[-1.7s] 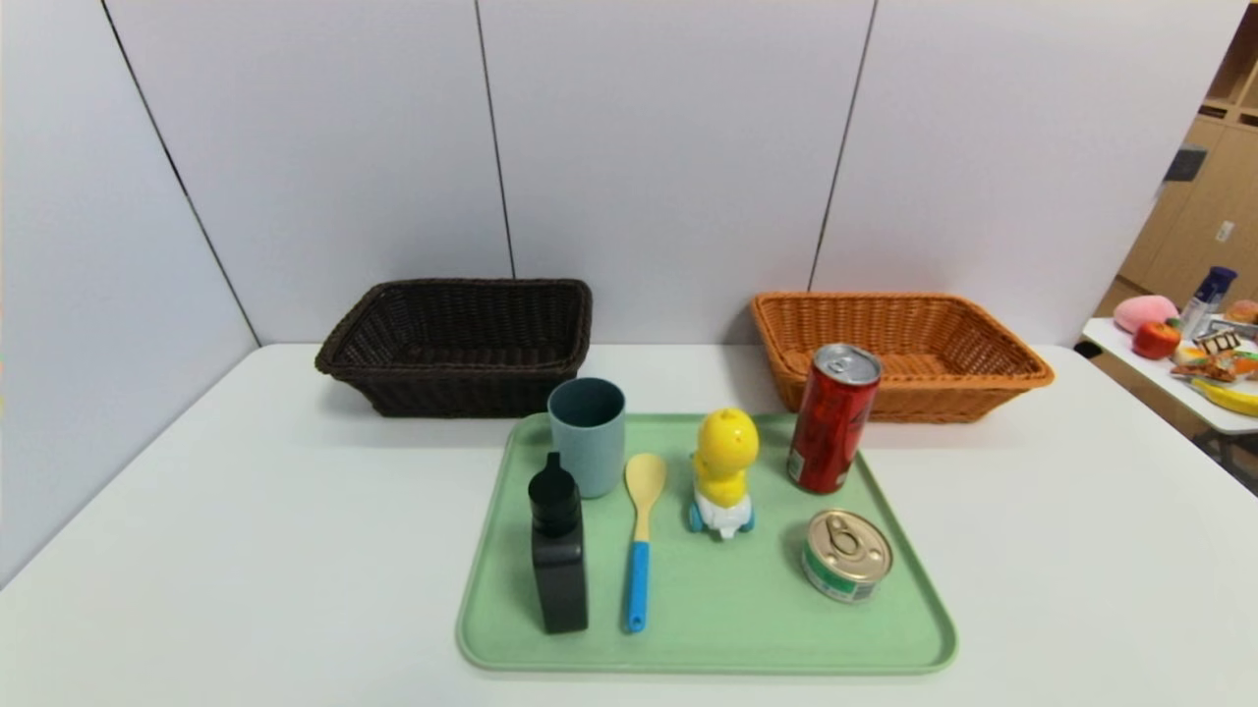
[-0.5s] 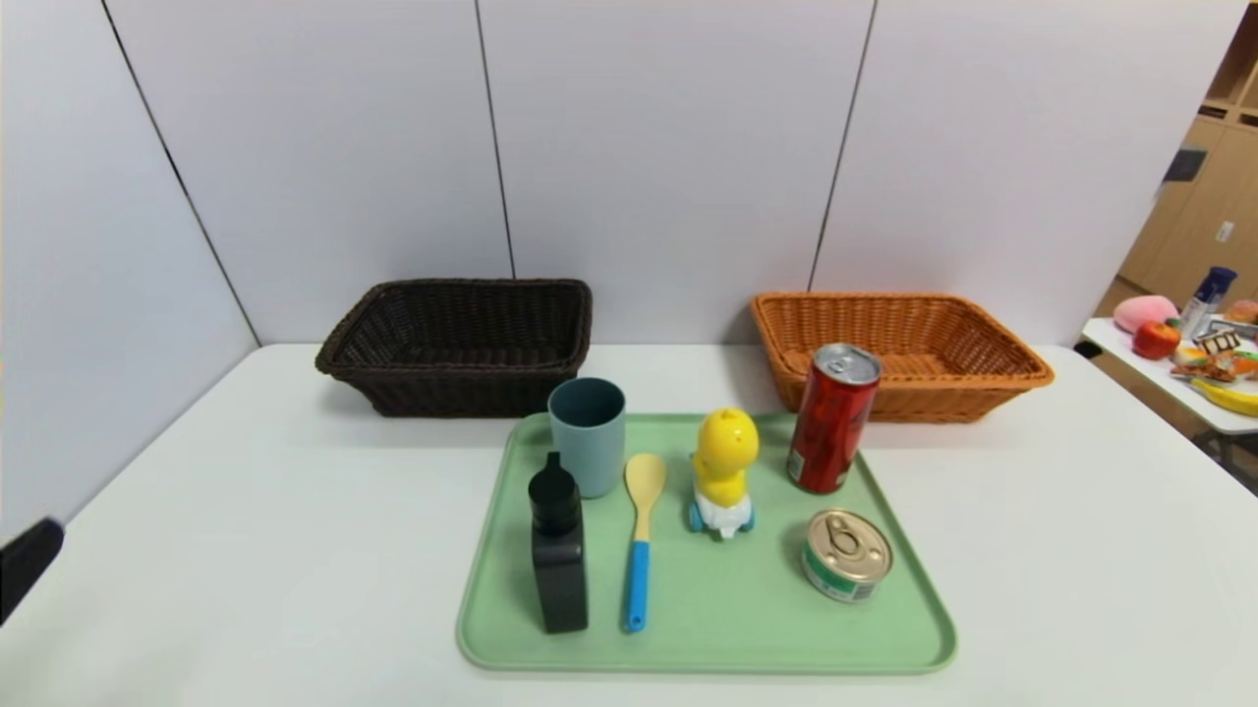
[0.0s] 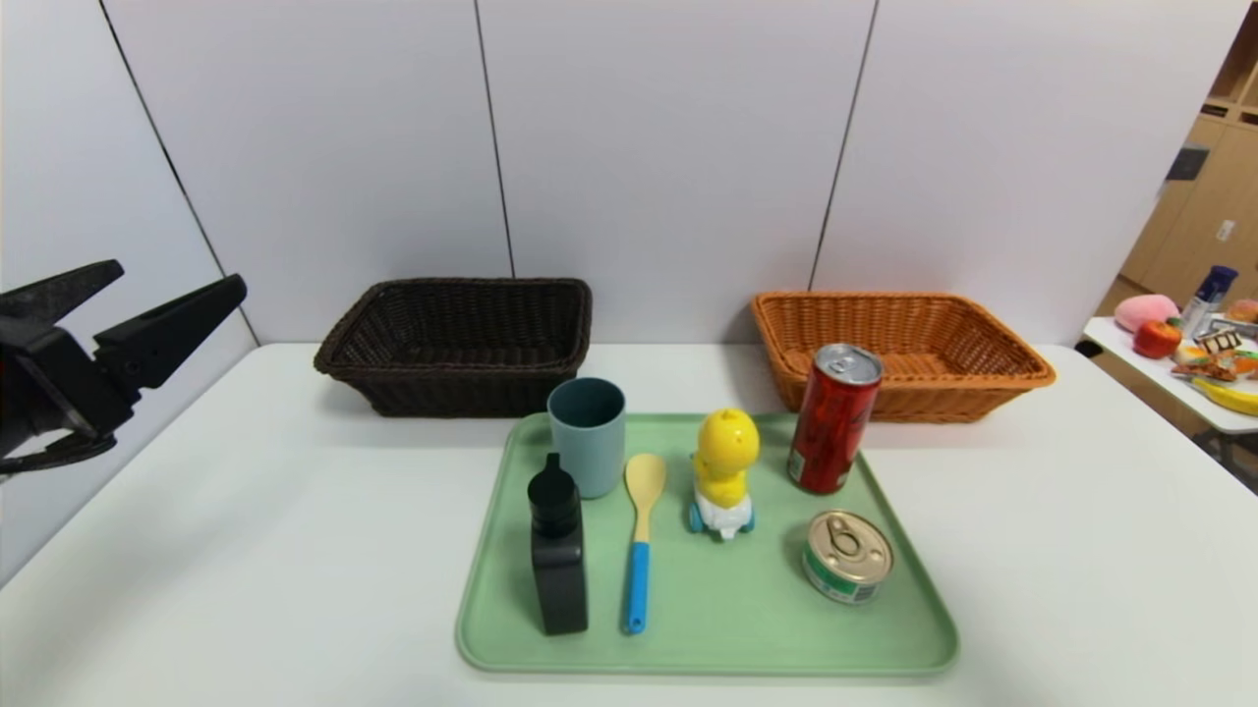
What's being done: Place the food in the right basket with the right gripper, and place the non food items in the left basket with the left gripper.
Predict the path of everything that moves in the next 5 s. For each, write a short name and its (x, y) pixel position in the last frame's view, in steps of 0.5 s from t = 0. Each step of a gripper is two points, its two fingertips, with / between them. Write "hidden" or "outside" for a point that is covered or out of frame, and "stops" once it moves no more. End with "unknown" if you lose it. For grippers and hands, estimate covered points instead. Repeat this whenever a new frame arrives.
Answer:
red soda can: (833, 418) (833, 418) (833, 418) (833, 418) (833, 418) (833, 418) (833, 418) (841, 409) (885, 347) (971, 223) (934, 293)
robot's left gripper: (124, 283)/(234, 294) (173, 308)/(279, 312) (178, 315)/(283, 320) (185, 331)/(288, 335) (211, 354)/(309, 358) (232, 365)/(327, 369) stops
robot's right gripper: (1245, 274)/(1248, 274) (995, 259)/(997, 258) (952, 269)/(975, 264) (900, 360)/(958, 337) (867, 417)/(933, 389) (816, 413)/(884, 387) (793, 398)/(844, 379) (800, 402)/(837, 389) (852, 306)/(893, 298) (942, 186)/(986, 187) (905, 272)/(945, 271)

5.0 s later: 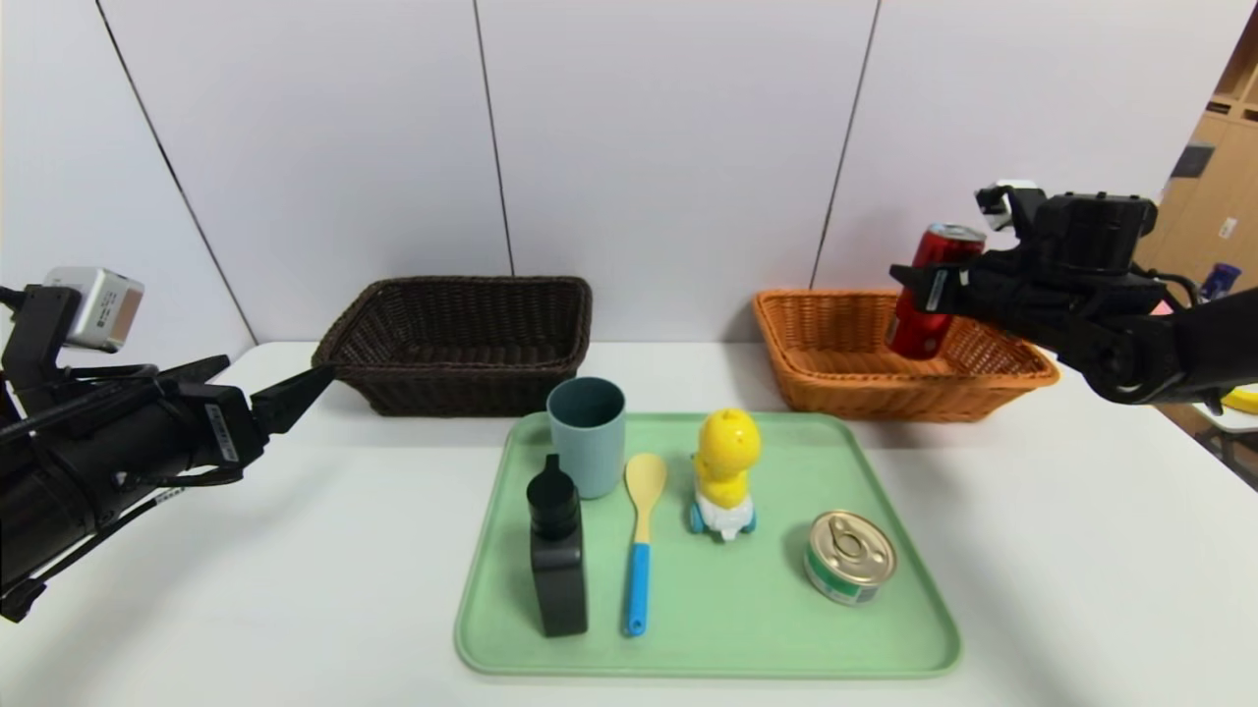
red soda can: (934, 293) (921, 317) stops
robot's left gripper: (230, 372)/(325, 376) (234, 375)/(328, 379) (236, 376)/(330, 380) (234, 375)/(328, 379) (231, 376)/(325, 379) (220, 380)/(316, 384) (211, 382)/(309, 386) (212, 390)/(309, 393) (210, 397)/(308, 399) (213, 400)/(310, 403) (214, 406)/(311, 408)
robot's right gripper: (905, 272)/(945, 271) (894, 300)/(933, 299) (885, 293)/(942, 290) (921, 284)/(997, 278) (958, 262)/(1052, 261) (870, 406)/(966, 406) (817, 523)/(911, 507) (812, 543)/(907, 523) (834, 568)/(924, 525) (839, 555)/(925, 503) (825, 573)/(908, 522)

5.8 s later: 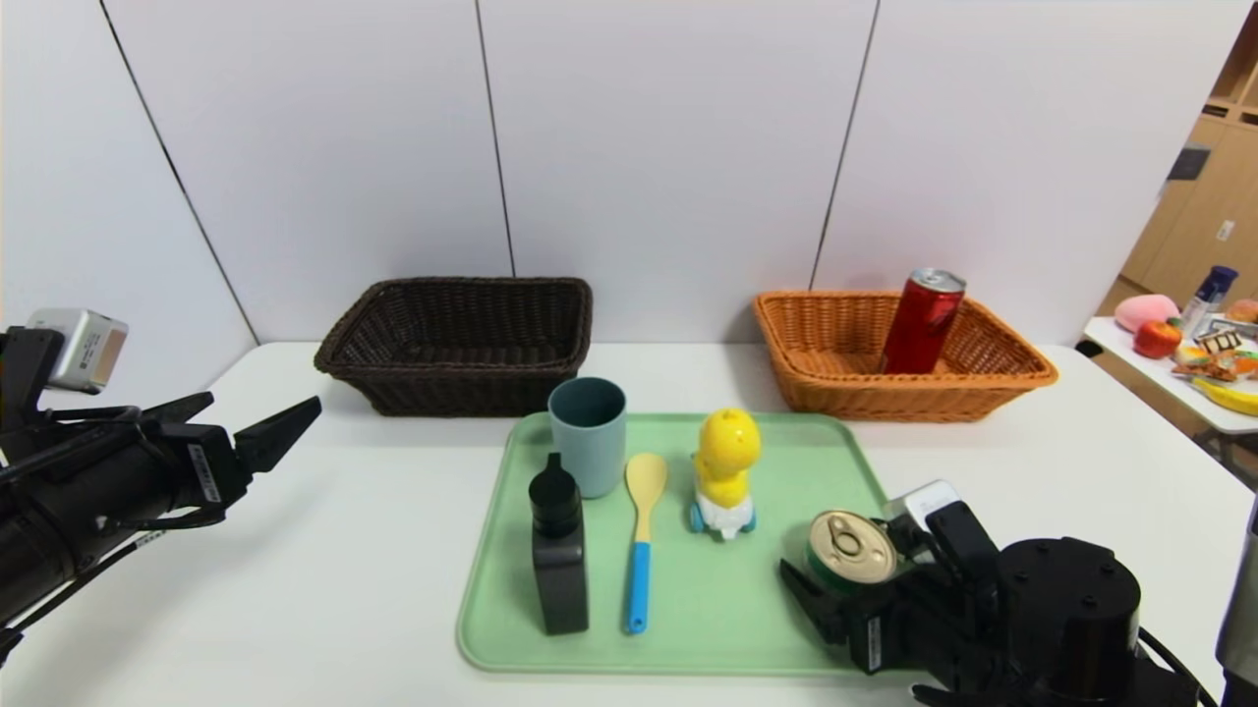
short tin can with green label: (847, 556) (848, 553) (848, 549) (869, 487) (917, 357) (918, 290) (881, 309) (862, 333) (857, 349) (852, 364) (849, 371)
robot's right gripper: (799, 581)/(881, 539) (792, 563)/(867, 529) (805, 551)/(854, 530) (804, 517)/(854, 499) (864, 369)/(920, 360) (889, 264)/(945, 259) (846, 300)/(894, 295) (830, 328)/(873, 325) (821, 344)/(875, 338) (816, 302)/(884, 296) (746, 290)/(826, 278)

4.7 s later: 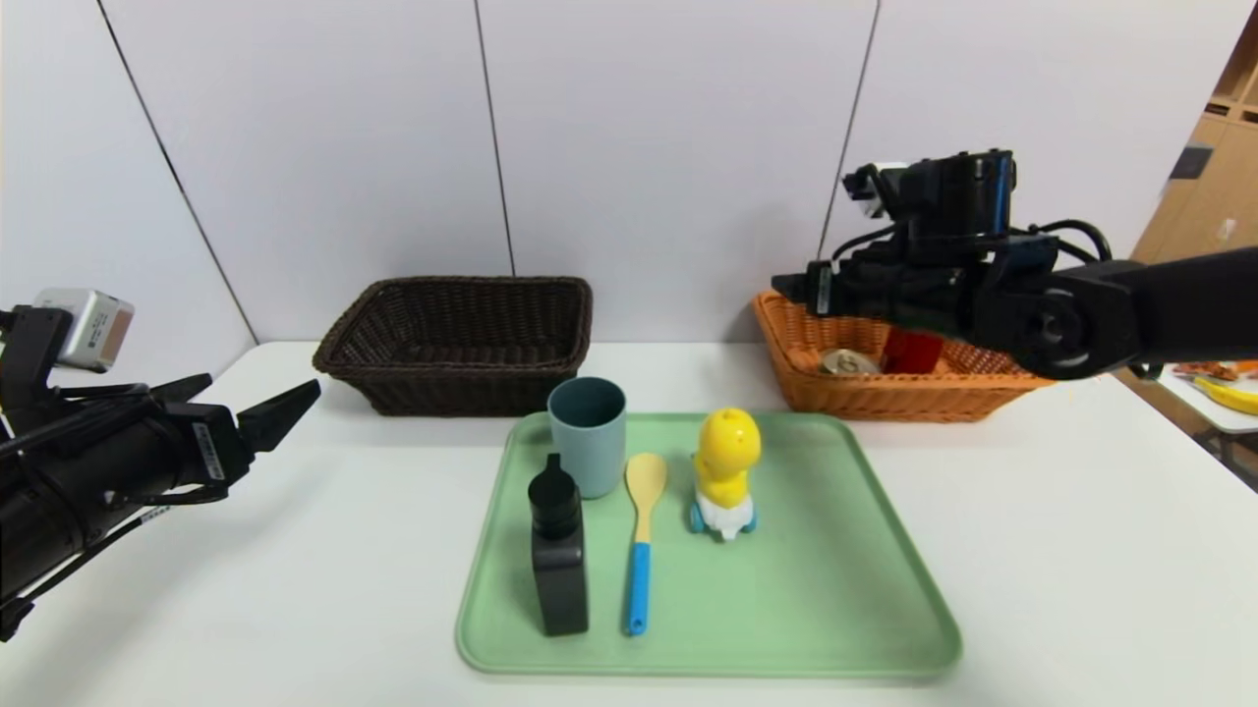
robot's left gripper: (213, 390)/(310, 394) (204, 404)/(303, 408) (191, 411)/(293, 417) (180, 410)/(284, 416) (177, 412)/(282, 418) (175, 414)/(280, 421) (176, 422)/(282, 432) (175, 422)/(281, 432) (177, 429)/(282, 438) stops
robot's right gripper: (789, 281)/(863, 274) (745, 330)/(830, 309) (780, 441)/(864, 401) (735, 539)/(816, 487) (704, 559)/(782, 507) (693, 525)/(773, 487) (690, 502)/(770, 474) (691, 490)/(771, 469) (688, 480)/(768, 460) (687, 475)/(767, 456) (700, 472)/(757, 460)

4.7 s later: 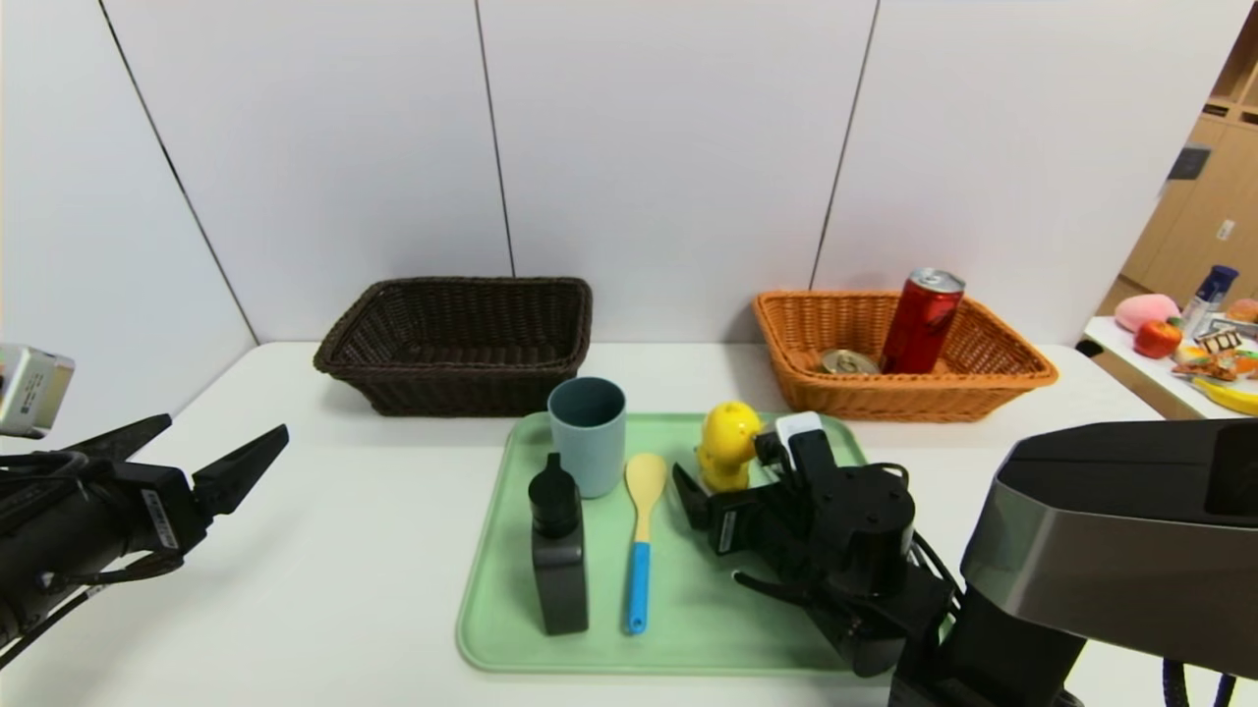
yellow duck toy: (727, 467) (739, 457) (741, 456) (749, 407) (736, 346) (650, 272) (564, 198) (537, 293) (537, 316) (544, 317) (505, 332)
robot's right gripper: (688, 474)/(768, 456) (706, 471)/(752, 461) (709, 469)/(754, 459) (730, 418)/(765, 410) (717, 356)/(753, 347) (637, 226)/(676, 218) (547, 215)/(583, 206) (518, 306)/(549, 295) (523, 326)/(553, 315) (536, 325)/(565, 314) (528, 312)/(577, 294)

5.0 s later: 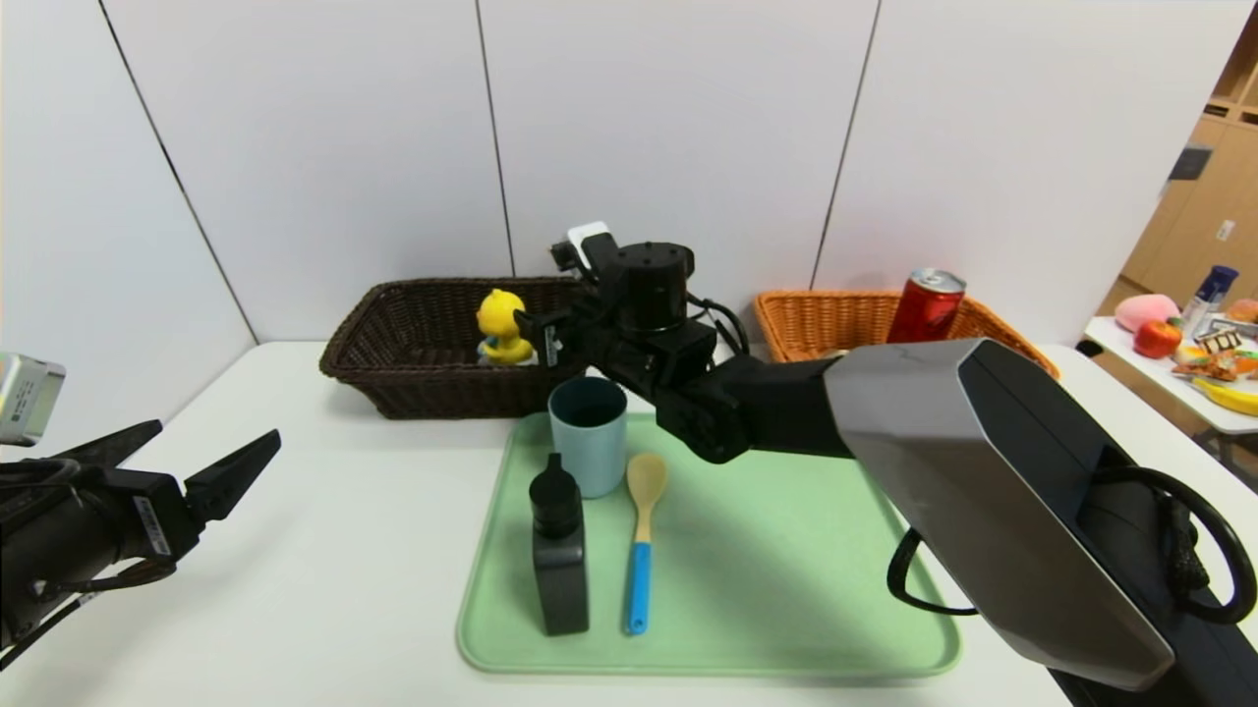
robot's left gripper: (163, 438)/(271, 445) (162, 435)/(270, 443) (170, 416)/(277, 426) (338, 395)/(424, 443) (454, 493)/(531, 579) (493, 517)/(582, 584) (498, 524)/(590, 584) (520, 510)/(613, 565) (526, 520)/(619, 576) (546, 528)/(595, 557) (552, 533)/(584, 554)
robot's right gripper: (528, 312)/(577, 294) (544, 256)/(612, 238) (648, 232)/(729, 216) (767, 302)/(857, 283) (803, 336)/(895, 315) (828, 341)/(919, 322) (831, 345)/(923, 327) stops

